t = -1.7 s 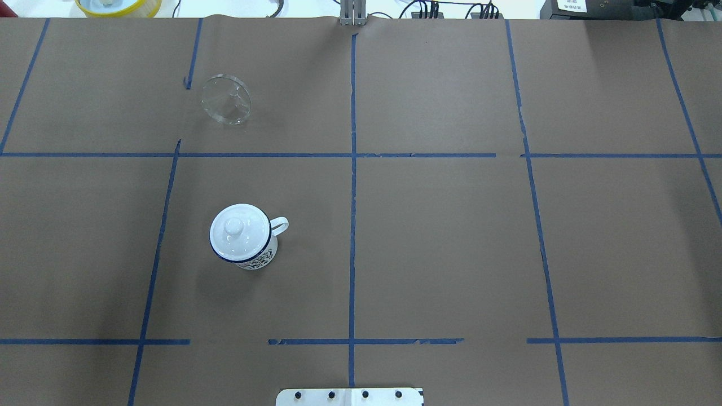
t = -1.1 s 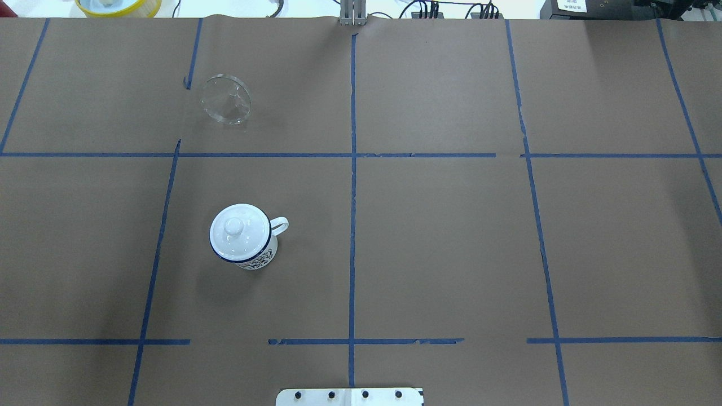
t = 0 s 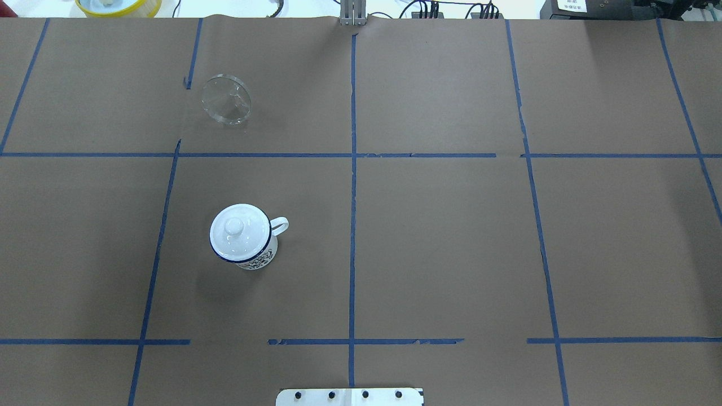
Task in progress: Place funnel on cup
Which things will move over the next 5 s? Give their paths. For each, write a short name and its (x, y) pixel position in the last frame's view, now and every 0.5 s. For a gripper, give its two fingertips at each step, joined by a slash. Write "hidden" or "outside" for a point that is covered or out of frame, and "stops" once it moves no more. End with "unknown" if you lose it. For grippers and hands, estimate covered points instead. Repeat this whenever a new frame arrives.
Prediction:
robot's left gripper: outside (81, 121)/(123, 117) (192, 181)/(238, 169) (214, 207)/(262, 195) (213, 220)/(260, 209) (217, 227)/(263, 217) (224, 232)/(260, 225) (217, 234)/(253, 227) (215, 235)/(251, 227) (217, 235)/(249, 229) (222, 234)/(246, 229)

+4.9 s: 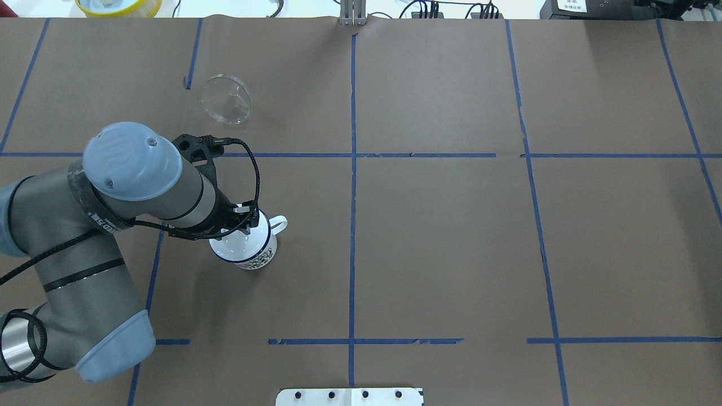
white lid with knob: (238, 231) (196, 228) (155, 226) (142, 249) (157, 269) (170, 277) stops
robot's left gripper: (220, 235)/(248, 229) (220, 224)/(238, 220) (137, 226)/(157, 226) (109, 251)/(127, 250) (147, 275)/(163, 274) (158, 280)/(174, 279) (146, 278)/(184, 275) (144, 211)/(186, 197) (170, 126)/(197, 87) (205, 91)/(216, 49) (214, 86)/(222, 45)

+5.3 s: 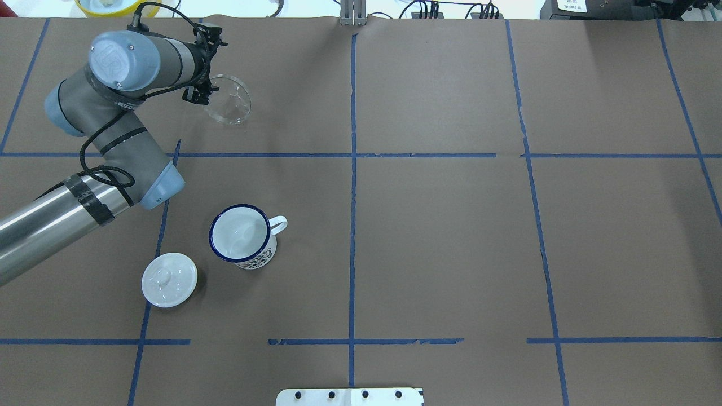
clear glass funnel: (227, 100) (227, 100) (227, 99) (228, 81) (227, 66) (202, 109) (200, 176) (210, 204) (228, 220) (236, 230) (237, 233)
robot's left gripper: (218, 92)/(226, 52) (224, 98)/(233, 65) (230, 84)/(231, 77) (233, 55)/(234, 52) (235, 35)/(236, 33) (218, 102)/(220, 100) (230, 177)/(233, 175) (240, 181)/(242, 180) (260, 209)/(262, 207) (259, 217)/(261, 216) (261, 219)/(264, 218)

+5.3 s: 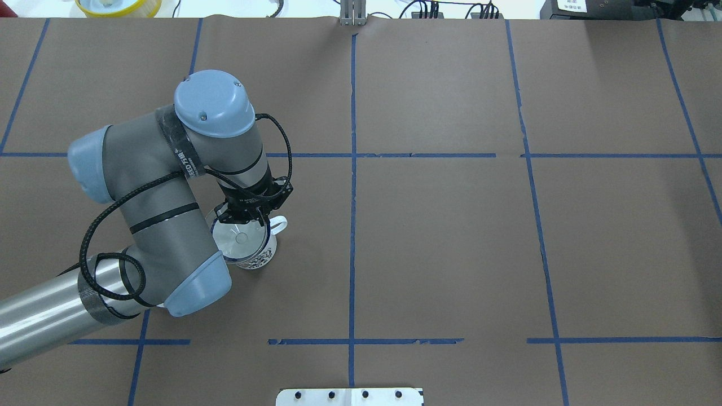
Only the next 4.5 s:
robot's left gripper: (262, 222)/(265, 221) (258, 227)/(271, 221) (232, 226)/(278, 209) (135, 181)/(187, 177) outside/(9, 145) outside outside outside outside outside

